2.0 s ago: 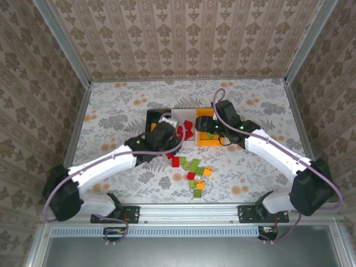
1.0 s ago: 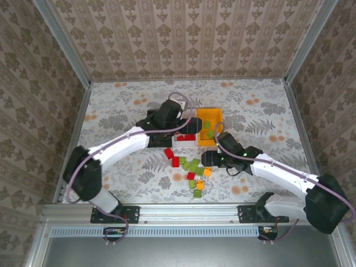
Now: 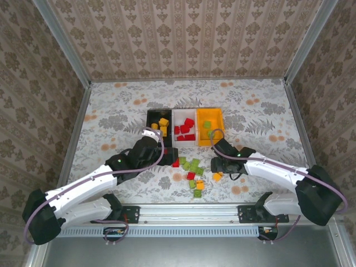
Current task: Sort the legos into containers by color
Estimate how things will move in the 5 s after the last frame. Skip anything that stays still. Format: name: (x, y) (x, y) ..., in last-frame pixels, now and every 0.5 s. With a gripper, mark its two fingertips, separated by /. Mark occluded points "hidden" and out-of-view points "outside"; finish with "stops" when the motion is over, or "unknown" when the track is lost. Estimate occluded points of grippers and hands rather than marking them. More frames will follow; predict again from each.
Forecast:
yellow lego brick: (217, 176) (217, 176) hidden hidden hidden (154, 125) (154, 125) (154, 125) (154, 125) hidden hidden
red lego brick: (175, 162) (175, 162) (175, 162) (175, 162) (175, 162) (175, 162) hidden hidden hidden hidden (189, 136)
robot's left gripper: (156, 148)/(175, 150) (152, 149)/(170, 151) (149, 151)/(168, 152) (140, 154)/(159, 155) (136, 160)/(155, 160) (138, 160)/(157, 160) (162, 159)/(177, 162) (172, 159)/(182, 162) (174, 161)/(179, 163) (176, 141)/(182, 143) (177, 124)/(191, 126)
robot's right gripper: (215, 167)/(228, 166) (211, 175)/(225, 174) (216, 175)/(224, 174) (190, 146)/(197, 145) (152, 123)/(160, 121) (153, 122)/(166, 119) (183, 129)/(197, 127) (196, 129)/(211, 129) (200, 127)/(214, 128) (206, 129)/(221, 131) (208, 136)/(222, 138)

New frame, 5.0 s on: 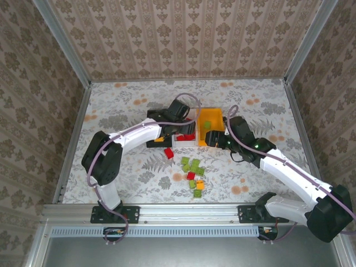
green lego brick: (200, 171) (200, 171) hidden hidden hidden hidden hidden (209, 120) (209, 120) (209, 120) hidden
robot's left gripper: (177, 124)/(191, 127) (176, 122)/(195, 128) (154, 151)/(173, 154) (152, 152)/(171, 154) (150, 153)/(169, 155) (150, 154)/(169, 156) (151, 157)/(170, 159) (143, 154)/(163, 155) (139, 158)/(158, 158) (140, 159)/(159, 158) (142, 158)/(161, 158)
robot's right gripper: (208, 136)/(222, 138) (198, 160)/(212, 158) (198, 173)/(211, 169) (204, 167)/(216, 165) (208, 160)/(214, 159) (206, 126)/(212, 126) (201, 122)/(215, 123) (183, 157)/(197, 152) (181, 168)/(191, 163) (183, 166)/(188, 163) (205, 128)/(211, 128)

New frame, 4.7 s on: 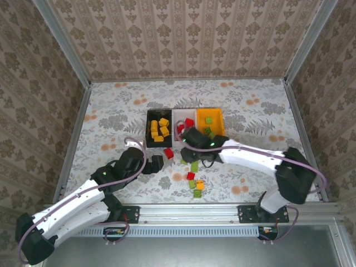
robot's left gripper: (141, 158)/(160, 158) (142, 158)/(160, 158) (142, 158)/(161, 157) (144, 156)/(162, 155) (143, 155)/(162, 155) (142, 156)/(161, 155) (142, 156)/(160, 155) (143, 156)/(161, 155) (143, 156)/(161, 155) (147, 156)/(165, 156) (167, 152)/(183, 157)
robot's right gripper: (185, 154)/(191, 152) (209, 124)/(215, 124) (205, 120)/(219, 121) (195, 154)/(210, 151) (190, 168)/(205, 164) (192, 166)/(203, 163) (198, 163)/(208, 161) (200, 162)/(206, 161) (204, 134)/(210, 133) (203, 122)/(215, 123) (206, 123)/(221, 124)

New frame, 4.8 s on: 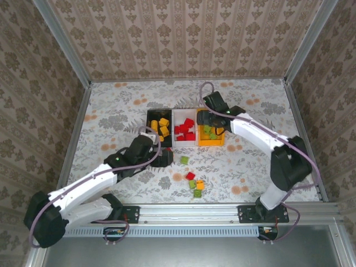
green lego brick: (185, 160) hidden hidden hidden hidden (216, 136) (216, 136) (216, 136) (216, 136) (216, 136) hidden
robot's left gripper: (152, 154)/(170, 155) (181, 153)/(194, 160) (181, 158)/(190, 163) (184, 159)/(190, 163) (196, 138)/(202, 141) (205, 124)/(216, 127) (192, 121)/(210, 125) (157, 152)/(175, 155) (144, 157)/(163, 158) stops
robot's right gripper: (201, 118)/(216, 119) (213, 130)/(229, 131) (219, 129)/(234, 131) (220, 128)/(236, 130) (226, 131)/(242, 134) (228, 134)/(244, 137) (219, 143)/(234, 144) (192, 182)/(204, 175) (187, 184)/(196, 178) (190, 183)/(194, 180) (196, 149)/(200, 148)

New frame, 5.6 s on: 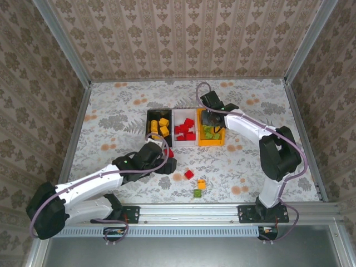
small red lego brick: (189, 175) (189, 175) hidden hidden hidden hidden hidden hidden hidden hidden (215, 122)
robot's left gripper: (154, 159)/(173, 162) (151, 154)/(170, 157) (138, 158)/(157, 158) (137, 160)/(156, 160) (149, 157)/(168, 159) (174, 160)/(191, 169) (192, 179)/(204, 193) (192, 185)/(200, 195) (191, 185)/(195, 191) (185, 173)/(190, 178) (198, 137)/(203, 141)
robot's right gripper: (205, 119)/(214, 119) (190, 133)/(205, 130) (182, 176)/(193, 169) (188, 175)/(194, 172) (204, 129)/(211, 129) (203, 122)/(217, 122) (207, 126)/(222, 127) (209, 124)/(224, 125) (209, 123)/(225, 124) (214, 121)/(230, 123) (224, 128)/(240, 132)

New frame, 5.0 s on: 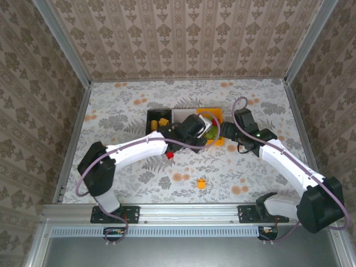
small red lego brick: (215, 122) (215, 122) (215, 122) (215, 122) hidden hidden hidden hidden hidden hidden (182, 128)
robot's left gripper: (198, 138)/(203, 141) (210, 123)/(215, 126) (209, 120)/(218, 127) (184, 125)/(199, 132) (167, 141)/(185, 149) (162, 144)/(180, 151) (160, 146)/(178, 152) (158, 146)/(176, 153) (151, 147)/(170, 152) (144, 150)/(163, 154) (142, 153)/(161, 156)
robot's right gripper: (224, 128)/(239, 132) (228, 131)/(244, 136) (229, 130)/(244, 134) (214, 119)/(222, 120) (210, 120)/(215, 120) (211, 120)/(216, 120) (213, 121)/(215, 121) (212, 119)/(213, 119) (196, 118)/(196, 118) (180, 123)/(191, 120) (197, 166)/(210, 161)

